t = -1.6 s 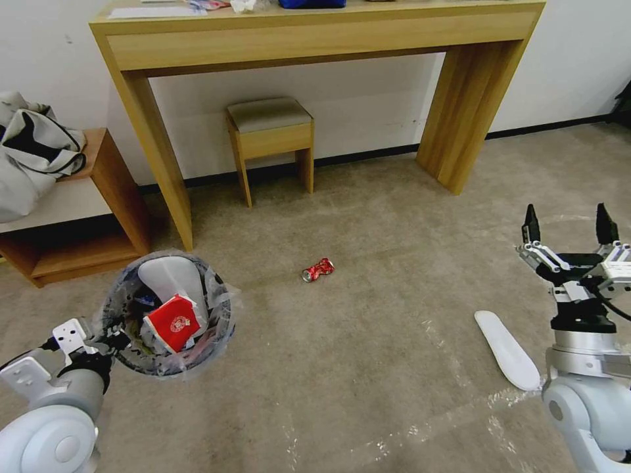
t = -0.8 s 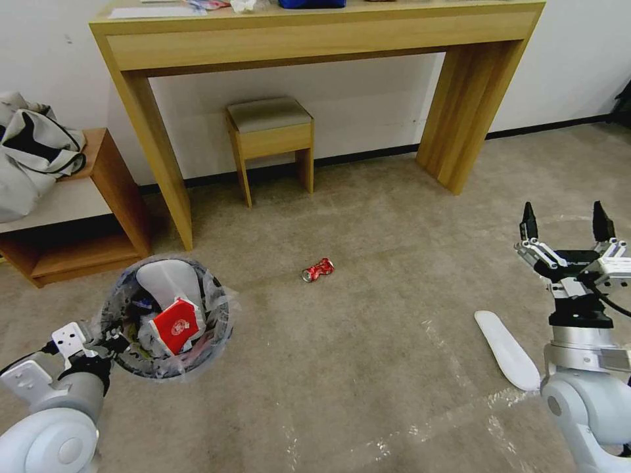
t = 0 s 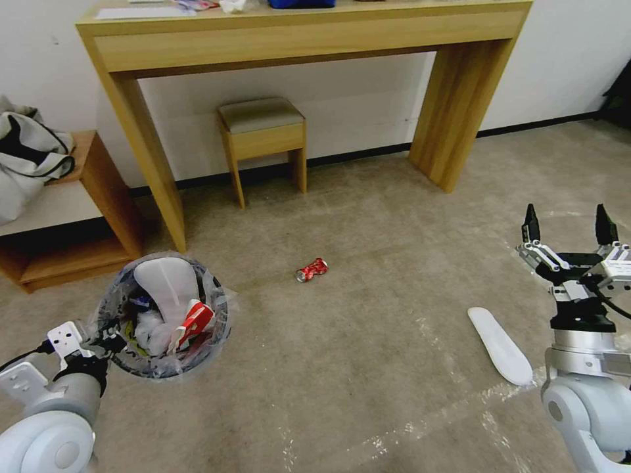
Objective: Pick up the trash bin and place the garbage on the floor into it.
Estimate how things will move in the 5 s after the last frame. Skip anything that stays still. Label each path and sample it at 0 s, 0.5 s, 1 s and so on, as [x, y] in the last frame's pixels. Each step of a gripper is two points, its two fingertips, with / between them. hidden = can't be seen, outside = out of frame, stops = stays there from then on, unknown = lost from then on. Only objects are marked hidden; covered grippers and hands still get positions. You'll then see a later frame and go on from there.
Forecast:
trash bin with plastic liner: [164, 315] [162, 316] [161, 317] [160, 318] [163, 320] [166, 321] [169, 323] [169, 326] [169, 328] [168, 330] [165, 330]
white slipper: [501, 346] [483, 338] [466, 331] [449, 323] [453, 333] [457, 344] [460, 352] stops
robot's left gripper: [117, 321]/[117, 321] [116, 322]/[116, 322] [113, 323]/[114, 323] [113, 323]/[113, 323] [114, 324]/[114, 323] [114, 324]/[114, 324] [119, 327]/[120, 327] [122, 332]/[122, 332] [125, 333]/[125, 333] [123, 336]/[123, 336] [118, 337]/[118, 337]
robot's right gripper: [604, 209]/[534, 208] [605, 211]/[535, 209] [606, 212]/[536, 210] [603, 214]/[534, 212] [605, 213]/[535, 211] [602, 215]/[532, 215] [589, 212]/[519, 215] [551, 243]/[491, 253] [555, 301]/[508, 316] [511, 364]/[476, 380] [492, 356]/[460, 372]

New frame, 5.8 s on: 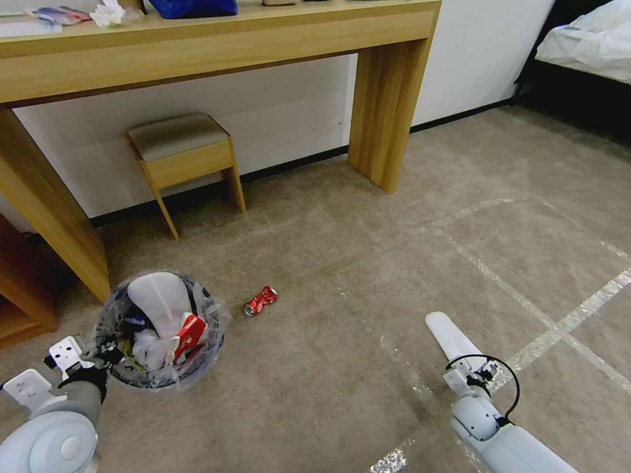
trash bin with plastic liner: [160, 330] [160, 331] [160, 332] [160, 334] [160, 335] [162, 336] [163, 337] [170, 334] [182, 333] [193, 334] [204, 335]
white slipper: [460, 352] [460, 352] [460, 352] [460, 352] [461, 351] [463, 349] [467, 345] [468, 313] [433, 230] [379, 126] [297, 144]
robot's left gripper: [114, 339]/[114, 338] [114, 339]/[115, 338] [114, 339]/[114, 339] [114, 341]/[114, 341] [115, 343]/[116, 343] [118, 343]/[118, 343] [117, 344]/[117, 344] [120, 342]/[120, 342] [135, 336]/[135, 336] [150, 334]/[150, 334] [167, 335]/[167, 335]
robot's right gripper: [490, 358]/[460, 372] [487, 356]/[456, 370] [483, 360]/[452, 374] [484, 358]/[454, 372] [492, 353]/[462, 367] [490, 352]/[469, 361] [481, 358]/[478, 359] [482, 340]/[482, 340] [450, 249]/[450, 249] [374, 171]/[374, 171] [301, 153]/[301, 153]

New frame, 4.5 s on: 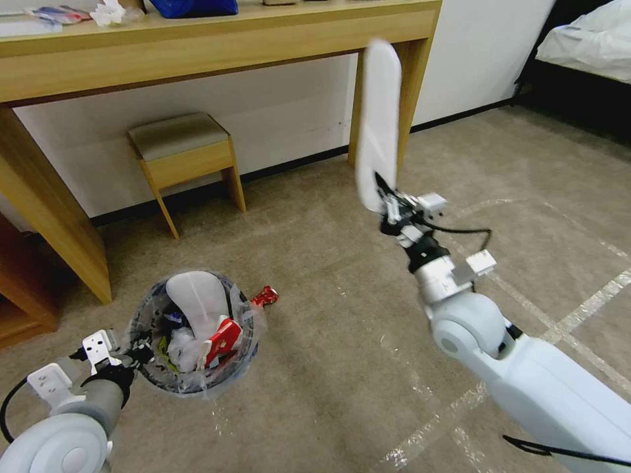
trash bin with plastic liner: [193, 334] [204, 335] [215, 336] [219, 334] [220, 331] [219, 335] [224, 341] [220, 337] [218, 334] [217, 331] [218, 328]
white slipper: [379, 126] [297, 144] [215, 161] [179, 230] [177, 274] [175, 293] [189, 300] [196, 296] [193, 282] [189, 274] [185, 277]
robot's left gripper: [150, 334]/[150, 334] [167, 335]/[167, 335] [175, 335]/[175, 335] [176, 332]/[176, 332] [181, 330]/[181, 330] stops
robot's right gripper: [374, 171]/[374, 171] [301, 153]/[301, 153] [235, 210]/[235, 210] [201, 273]/[201, 273] [207, 306]/[207, 306] [202, 320]/[202, 320] [216, 324]/[216, 325] [222, 317]/[222, 318] [221, 310]/[221, 311] [220, 300]/[220, 300] [219, 305]/[219, 305]

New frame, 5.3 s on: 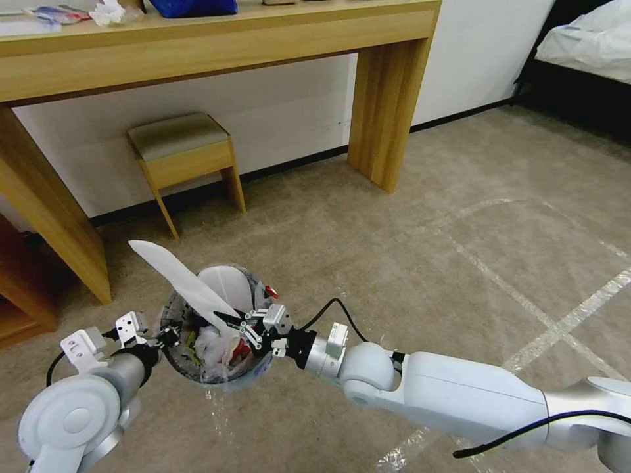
trash bin with plastic liner: [218, 326] [218, 325] [217, 325] [217, 325] [218, 325] [218, 326] [209, 330] [193, 337] [180, 341] [160, 345] [162, 345]
white slipper: [185, 285] [184, 292] [181, 300] [194, 312] [195, 312] [195, 314] [185, 318] [170, 323] [156, 329] [134, 335] [136, 335]
robot's left gripper: [180, 326]/[180, 325] [180, 324]/[181, 324] [180, 324]/[180, 324] [179, 324]/[180, 323] [180, 324]/[180, 324] [179, 325]/[179, 325] [175, 326]/[175, 326] [151, 336]/[152, 336] [136, 343]/[137, 343] [114, 350]/[114, 350] [115, 350]/[115, 350]
robot's right gripper: [220, 312]/[220, 313] [218, 318]/[218, 318] [218, 314]/[212, 323] [229, 303]/[206, 336] [235, 289]/[206, 328] [239, 265]/[208, 303] [270, 207]/[235, 240] [374, 119]/[331, 138] [476, 110]/[423, 120] [537, 132]/[477, 139] [531, 156]/[473, 162]

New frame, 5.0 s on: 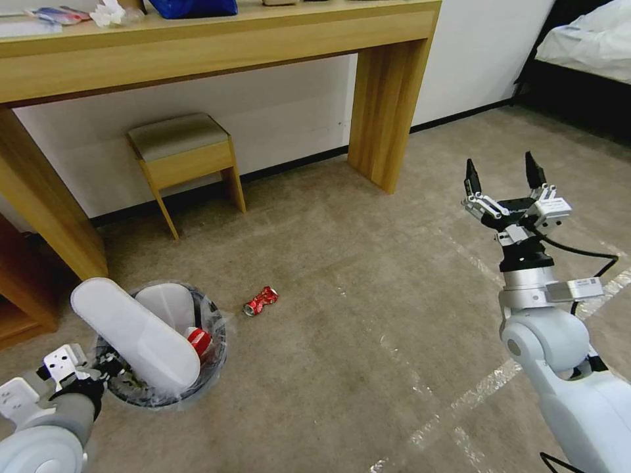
robot's left gripper: [115, 350]/[115, 350] [119, 347]/[119, 347] [117, 348]/[117, 348] [117, 349]/[118, 349] [116, 350]/[117, 350] [117, 351]/[117, 351] [118, 351]/[118, 351] [121, 351]/[121, 351] [120, 356]/[120, 356] [125, 354]/[125, 353] [130, 352]/[130, 352]
robot's right gripper: [531, 156]/[473, 162] [533, 166]/[475, 172] [527, 167]/[471, 173] [523, 169]/[467, 175] [517, 172]/[461, 180] [515, 175]/[460, 183] [511, 177]/[456, 185] [508, 175]/[454, 183] [504, 174]/[450, 183] [499, 174]/[447, 184] [447, 175]/[399, 194]

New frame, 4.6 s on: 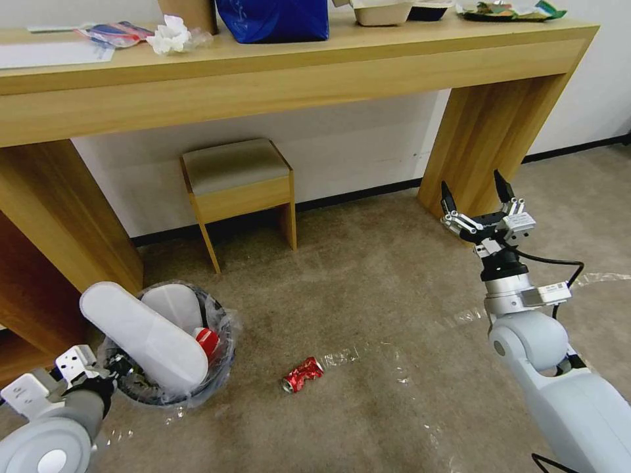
robot's left gripper: [127, 353]/[127, 353] [132, 353]/[132, 353] [138, 346]/[138, 346] [136, 347]/[136, 347] stops
robot's right gripper: [498, 174]/[445, 184] [428, 178]/[382, 200] [356, 239]/[327, 269] [306, 309]/[289, 347] [304, 337]/[304, 378] [297, 353]/[300, 393] [295, 358]/[298, 398] [293, 355]/[295, 394] stops

